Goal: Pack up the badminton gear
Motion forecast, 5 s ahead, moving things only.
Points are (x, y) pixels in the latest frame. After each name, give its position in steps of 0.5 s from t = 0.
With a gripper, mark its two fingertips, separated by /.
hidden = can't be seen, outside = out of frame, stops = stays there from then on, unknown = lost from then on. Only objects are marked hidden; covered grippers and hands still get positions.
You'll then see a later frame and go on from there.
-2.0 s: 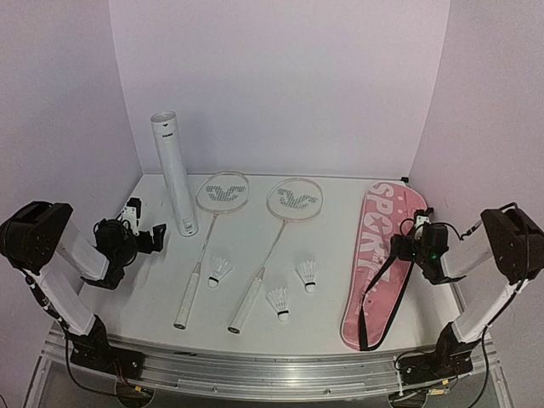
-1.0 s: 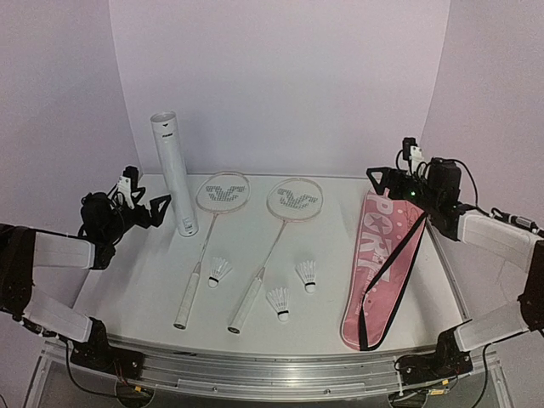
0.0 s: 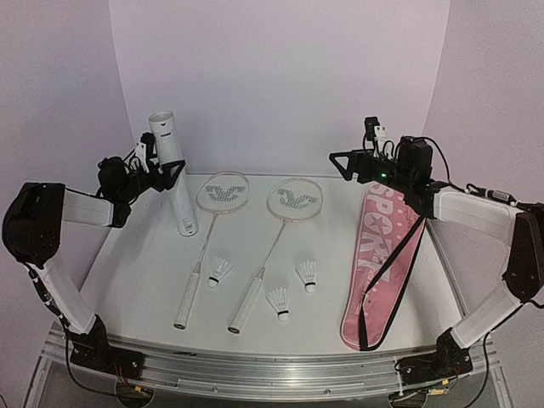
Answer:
white shuttlecock tube: (174, 173) (174, 180) (174, 188) (183, 214) (186, 224) (187, 225) (190, 228) (189, 227) (187, 225) (191, 216) (191, 212)
clear round tube lid: (161, 116) (174, 126) (188, 139) (210, 182) (219, 198) (223, 200) (229, 205) (253, 197) (278, 193) (331, 244) (330, 257)
robot's left gripper: (166, 155)/(183, 162) (172, 157)/(185, 166) (182, 176)/(188, 196) (195, 212)/(194, 236) (196, 215)/(194, 239) (197, 215)/(195, 240) (200, 217)/(198, 241) (203, 219)/(200, 243) (198, 215)/(197, 237) (201, 202)/(202, 222) (200, 199)/(201, 219)
robot's right gripper: (331, 157)/(352, 154) (328, 152)/(348, 151) (294, 126)/(314, 132) (230, 190)/(247, 187) (224, 188)/(233, 187) (225, 193)/(227, 193) (235, 197)/(236, 197) (247, 199)/(248, 199) (296, 191)/(297, 191) (341, 244)/(342, 244) (337, 258)/(343, 259)

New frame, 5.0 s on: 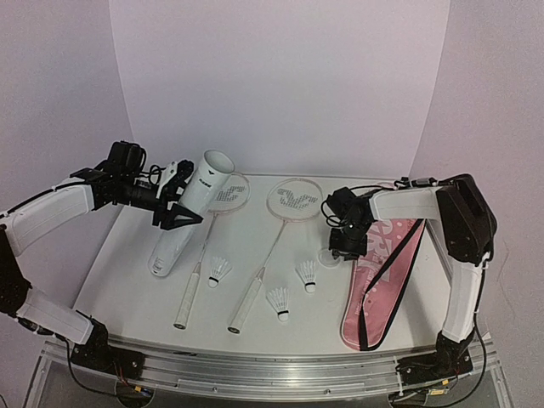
white shuttlecock: (307, 275) (307, 275) (307, 275) (311, 278) (298, 226) (284, 171) (230, 170) (216, 178) (212, 177) (210, 173) hidden
robot's right gripper: (335, 257)/(344, 259) (300, 227)/(323, 228) (290, 261)/(305, 258) (299, 270)/(308, 268) (309, 277)/(309, 277) (299, 182)/(300, 182) (228, 156)/(229, 156) (210, 171)/(210, 171) (202, 178)/(216, 169) (199, 170)/(216, 161) (261, 139)/(284, 139)

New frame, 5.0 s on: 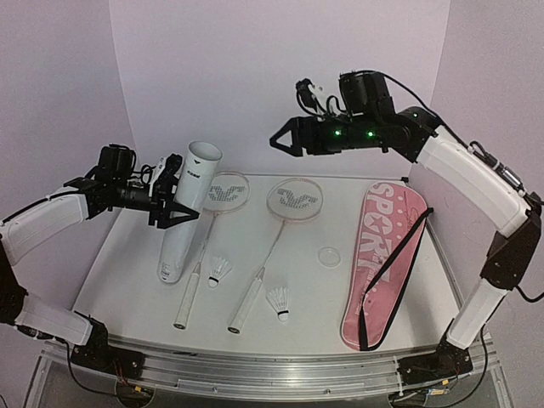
white shuttlecock tube: (188, 211) (188, 214) (188, 214) (188, 214) (189, 213) (189, 215) (188, 215) (189, 212) (180, 205) stops
white shuttlecock: (279, 303) (279, 303) (279, 303) (282, 307) (276, 160) (216, 160) (205, 166) hidden hidden hidden hidden
white shuttlecock: (218, 270) (218, 270) (218, 270) (218, 270) (218, 270) (218, 270) (218, 270) (218, 270) (218, 270) (218, 270) (223, 258)
robot's left gripper: (197, 194)/(198, 214) (197, 198)/(197, 217) (197, 199)/(198, 218) (197, 199)/(198, 218) (197, 198)/(197, 219) (197, 201)/(197, 222) (197, 201)/(197, 222) (197, 197)/(198, 215) (185, 182)/(191, 194) stops
robot's right gripper: (268, 145)/(291, 144) (267, 280)/(288, 271) (263, 294)/(277, 286) (276, 299)/(277, 299) (272, 154)/(272, 154) (209, 151)/(210, 151) (202, 168)/(212, 160) (192, 148)/(211, 138) (228, 184)/(252, 180) (214, 262)/(231, 260) (217, 264)/(218, 264)

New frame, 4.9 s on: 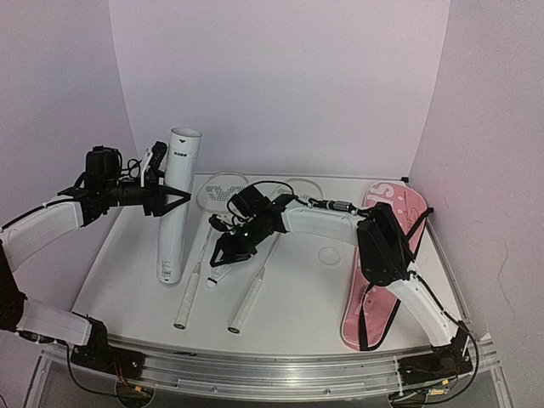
white shuttlecock tube: (178, 204) (178, 207) (184, 215) (184, 215) (185, 215) (187, 211) (186, 193) (194, 195) (205, 208) (209, 217) (213, 218)
clear round tube lid: (329, 257) (329, 257) (329, 257) (329, 257) (329, 257) (329, 257) (329, 257) (329, 257) (329, 256) (329, 255) (309, 189)
white shuttlecock: (218, 272) (238, 219) (207, 127) (207, 164) (202, 171) hidden hidden hidden hidden hidden hidden
robot's left gripper: (182, 183)/(189, 196) (184, 188)/(189, 204) (191, 201)/(194, 222) (192, 202)/(194, 224) (194, 203)/(195, 225) (196, 201)/(197, 222) (195, 182)/(197, 200) (194, 164)/(195, 184) (214, 191)/(215, 212) (216, 203)/(219, 225) (221, 206)/(222, 232)
robot's right gripper: (214, 264)/(222, 263) (230, 224)/(231, 224) (214, 117)/(214, 116) (207, 170)/(208, 169) (195, 177)/(203, 169) (181, 157)/(202, 143) (288, 133)/(311, 136) (332, 235)/(350, 237) (336, 253)/(345, 254) (340, 258)/(341, 258) (327, 211)/(327, 211)

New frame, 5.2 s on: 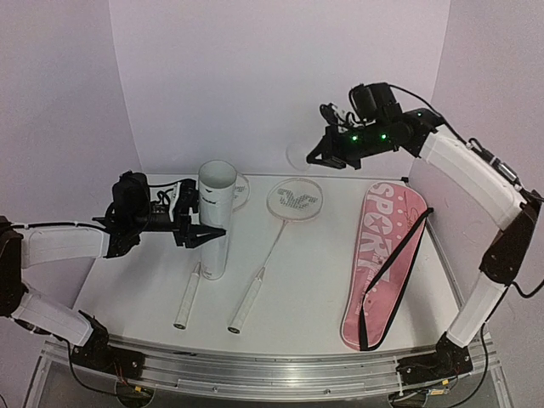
white shuttlecock tube: (215, 218) (223, 214) (226, 221) (225, 222) (224, 221) (224, 221) (223, 215) (223, 206) (193, 171) (167, 168) (142, 165)
clear round tube lid: (298, 156) (261, 167) (259, 181) (258, 193) (257, 194) (256, 195) (253, 181) (247, 158) (198, 106) (163, 108) (128, 111)
badminton racket with white grip: (207, 238) (202, 237) (199, 236) (197, 236) (196, 236) stops
robot's left gripper: (224, 205)/(224, 230) (232, 203)/(231, 228) (236, 210)/(233, 235) (235, 212)/(232, 238) (234, 212)/(232, 237) (234, 212)/(231, 237) (233, 211)/(230, 237) (238, 202)/(237, 226) (187, 144)/(198, 154) (141, 125)/(159, 127) (129, 150)/(147, 149)
robot's right gripper: (307, 161)/(308, 161) (271, 165)/(271, 165) (272, 178)/(272, 177) (268, 191)/(269, 190) (264, 193)/(270, 191) (257, 193)/(274, 187) (253, 195)/(271, 187) (255, 158)/(279, 151) (277, 106)/(304, 102) (265, 144)/(287, 138) (261, 134)/(281, 128)

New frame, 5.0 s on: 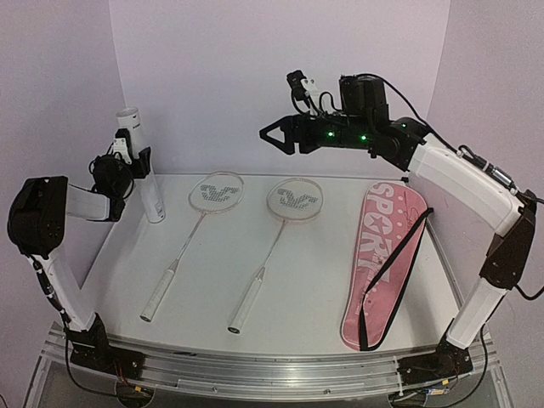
white shuttlecock tube: (142, 165) (136, 165) (131, 166) stops
clear round tube lid: (128, 111) (121, 113) (116, 114) stops
pink racket bag: (382, 260) (382, 260) (382, 260) (382, 260) (382, 260) (382, 260) (382, 260) (382, 260) (383, 256) (380, 239) (305, 206)
robot's left gripper: (129, 150)/(147, 149) (117, 151)/(135, 150) (120, 152)/(138, 152) (120, 154)/(142, 155) (121, 161)/(145, 162) (116, 165)/(141, 166) (129, 181)/(153, 184) (163, 194)/(181, 206) (173, 194)/(190, 206) (205, 185)/(217, 200) (263, 179)/(273, 203)
robot's right gripper: (261, 134)/(281, 128) (261, 131)/(280, 126) (263, 126)/(282, 121) (263, 126)/(281, 121) (262, 127)/(281, 122) (278, 131)/(299, 131) (372, 226)/(396, 238) (406, 252)/(420, 262) (408, 258)/(409, 258) (398, 202)/(399, 202) (313, 181)/(314, 182)

